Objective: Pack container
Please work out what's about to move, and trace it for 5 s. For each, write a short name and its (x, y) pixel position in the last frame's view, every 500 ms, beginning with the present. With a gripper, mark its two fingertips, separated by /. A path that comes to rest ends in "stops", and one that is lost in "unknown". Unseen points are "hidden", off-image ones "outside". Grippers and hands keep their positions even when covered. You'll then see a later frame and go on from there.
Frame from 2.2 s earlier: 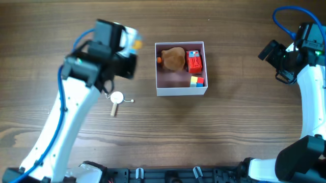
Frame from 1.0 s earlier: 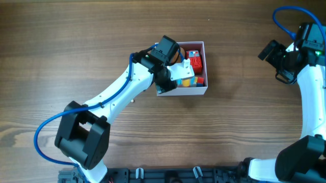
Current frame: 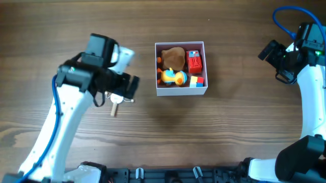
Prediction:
white rattle drum with wooden handle: (117, 101) (117, 101) (117, 101) (117, 100) (117, 100) hidden hidden hidden (192, 74) stops
robot's left gripper: (112, 77)/(137, 87) (103, 97)/(121, 95) (110, 106)/(125, 106) (111, 113)/(124, 112) (117, 112)/(118, 112) (131, 68)/(133, 69) (185, 67)/(186, 67) (183, 75)/(185, 76) (176, 75)/(189, 79) (127, 53)/(156, 56) (51, 65)/(81, 52)

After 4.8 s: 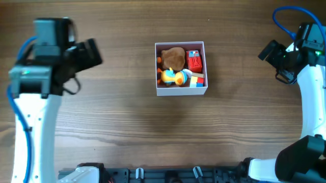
robot's left gripper: (63, 61)/(93, 51) (50, 66)/(79, 53) (50, 66)/(79, 53) (50, 66)/(79, 53) (50, 66)/(79, 53) (50, 66)/(79, 53) (50, 66)/(79, 53) (50, 66)/(79, 53) (35, 74)/(67, 59) (68, 101)/(93, 92) (74, 102)/(98, 95)
robot's right gripper: (263, 54)/(284, 70) (263, 54)/(284, 70) (247, 45)/(272, 58) (255, 63)/(284, 72) (237, 99)/(264, 102) (233, 103)/(259, 106) stops

